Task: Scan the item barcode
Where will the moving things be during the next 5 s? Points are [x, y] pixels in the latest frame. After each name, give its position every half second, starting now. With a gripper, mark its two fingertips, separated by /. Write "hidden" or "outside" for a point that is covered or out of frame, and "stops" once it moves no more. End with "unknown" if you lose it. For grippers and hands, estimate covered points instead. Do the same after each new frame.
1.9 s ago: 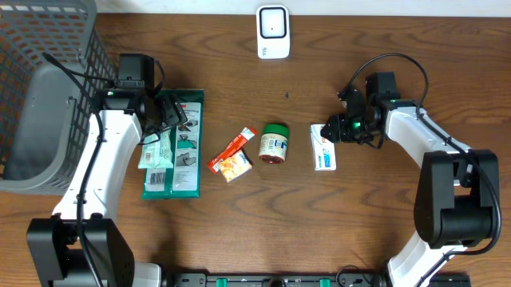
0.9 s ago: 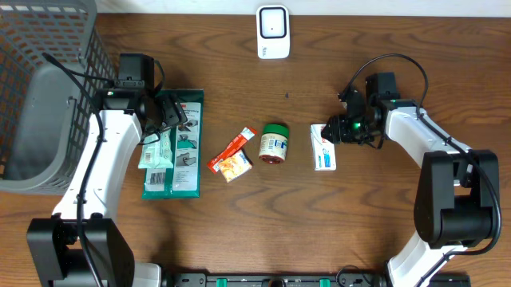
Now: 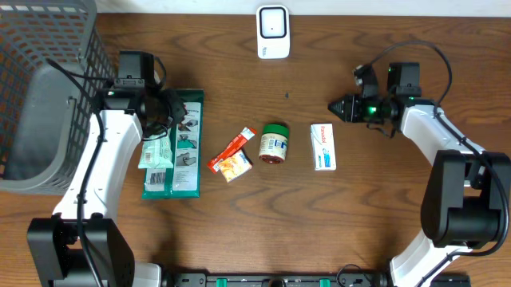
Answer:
white Panadol box: [323, 147] [323, 147] [323, 147] [337, 156] [354, 169] [358, 170] [344, 154] [338, 149] [338, 151] [338, 153] [336, 156]
robot's left gripper: [173, 118]/[180, 114] [174, 136]/[196, 123] [174, 138]/[198, 125] [174, 138]/[199, 125] [210, 134]/[212, 133] [222, 139]/[223, 139] [220, 139]/[224, 138] [227, 142]/[229, 141] [289, 149]/[291, 149] [315, 160]/[317, 160] [309, 149]/[312, 149]
robot's right gripper: [329, 106]/[336, 106] [297, 114]/[300, 113] [308, 125]/[309, 125] [341, 136]/[342, 136] [366, 154]/[366, 154] [380, 177]/[380, 177] [337, 186]/[337, 186] [304, 157]/[304, 157] [366, 115]/[366, 115] [360, 126]/[360, 126] [353, 157]/[353, 157]

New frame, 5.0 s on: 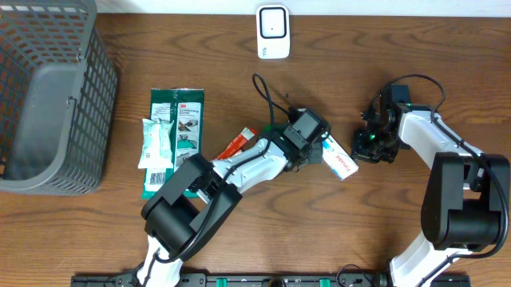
white Panadol box: [336, 156] [333, 157] [333, 157] [328, 158] [320, 154] stops
robot's left gripper: [309, 149]/[312, 149] [294, 137]/[298, 136] [284, 137]/[291, 137] [284, 139]/[290, 138] [289, 135]/[296, 135] [296, 147]/[303, 147] [297, 152]/[304, 152] [296, 152]/[303, 152] [296, 152]/[303, 152] [295, 156]/[302, 156] [299, 161]/[306, 161]
robot's right gripper: [353, 157]/[353, 157] [347, 151]/[354, 153] [321, 170]/[356, 164] [308, 174]/[337, 166] [323, 167]/[335, 167] [345, 150]/[345, 150] [329, 140]/[329, 140] [331, 162]/[331, 162] [329, 167]/[329, 167] stops

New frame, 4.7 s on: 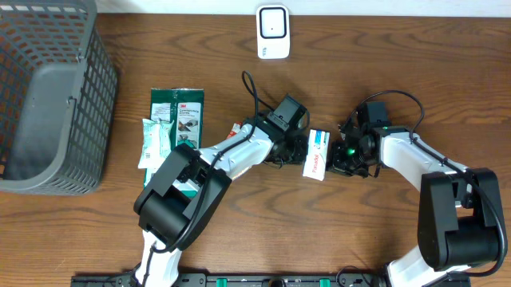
robot's left gripper: [298, 159]/[305, 159] [299, 160]/[306, 160] [299, 160]/[306, 160] [298, 143]/[307, 144] [304, 160]/[312, 160] [295, 151]/[303, 151] [298, 146]/[299, 146] [306, 147]/[307, 147] [308, 153]/[310, 153] [313, 158]/[314, 158] [324, 156]/[326, 156]
robot's right gripper: [325, 168]/[325, 168] [326, 167]/[326, 167] [326, 168]/[326, 168] [328, 169]/[328, 169] [333, 146]/[333, 146] [337, 160]/[338, 161] [337, 167]/[337, 167] stops

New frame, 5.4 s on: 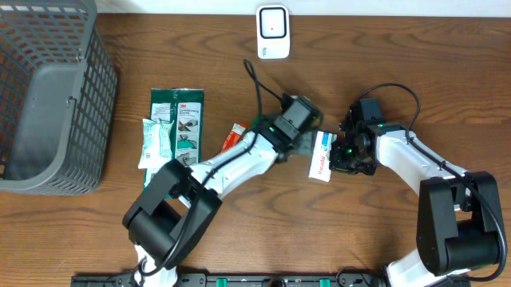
white Panadol box: [323, 156] [323, 156] [324, 157] [324, 156] [325, 154] [321, 158] [315, 158] [315, 158] [315, 158] [317, 147] [304, 36]
robot's left gripper: [298, 137]/[300, 137] [308, 148]/[310, 148] [315, 153]/[316, 153] [315, 155]/[316, 155] [317, 155]/[318, 155] [323, 156]/[325, 156] [324, 153]/[326, 153] [247, 124]/[252, 123] [203, 128]/[224, 121] [198, 131]/[228, 121] [198, 132]/[228, 122]
robot's right gripper: [334, 166]/[334, 166] [334, 167]/[334, 167] [333, 166]/[333, 166] [333, 163]/[333, 163] [330, 159]/[330, 159] [323, 162]/[323, 162] [324, 164]/[334, 164] [322, 152]/[336, 152] [310, 169]/[319, 168] [318, 158]/[322, 157] [305, 52]/[310, 51]

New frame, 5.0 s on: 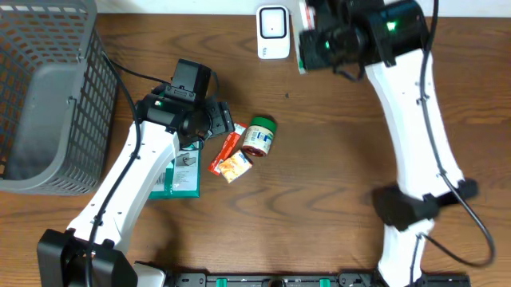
white Panadol box: [304, 36] [277, 16] [279, 17] [280, 18] [280, 18] [289, 20] [358, 42] [427, 63] [463, 114] [460, 145] [452, 144]
robot's right gripper: [305, 52]/[310, 51] [276, 37]/[282, 36] [279, 44]/[283, 44] [282, 42]/[287, 42] [282, 43]/[286, 42] [280, 42]/[284, 41] [310, 25]/[313, 25] [448, 48]/[455, 50] [464, 129]/[468, 130] [430, 143]/[466, 160] [423, 132]/[460, 151]

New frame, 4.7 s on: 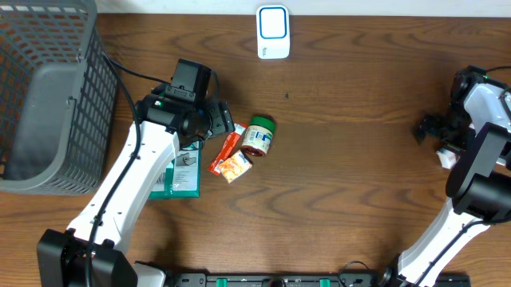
green-lidded jar: [259, 136] [259, 136] [259, 136] [259, 136] [259, 136] [259, 136] [259, 137] [267, 136] [277, 133] [289, 128] [293, 132]
robot's right gripper: [422, 143]/[458, 161] [402, 110]/[432, 131] [315, 122]/[338, 130] [264, 121]/[296, 125] [246, 119]/[279, 122] [243, 120]/[276, 129] [250, 123]/[273, 131] [258, 125]/[276, 131] [269, 116]/[289, 119] [278, 120]/[300, 120] [290, 140]/[314, 138]

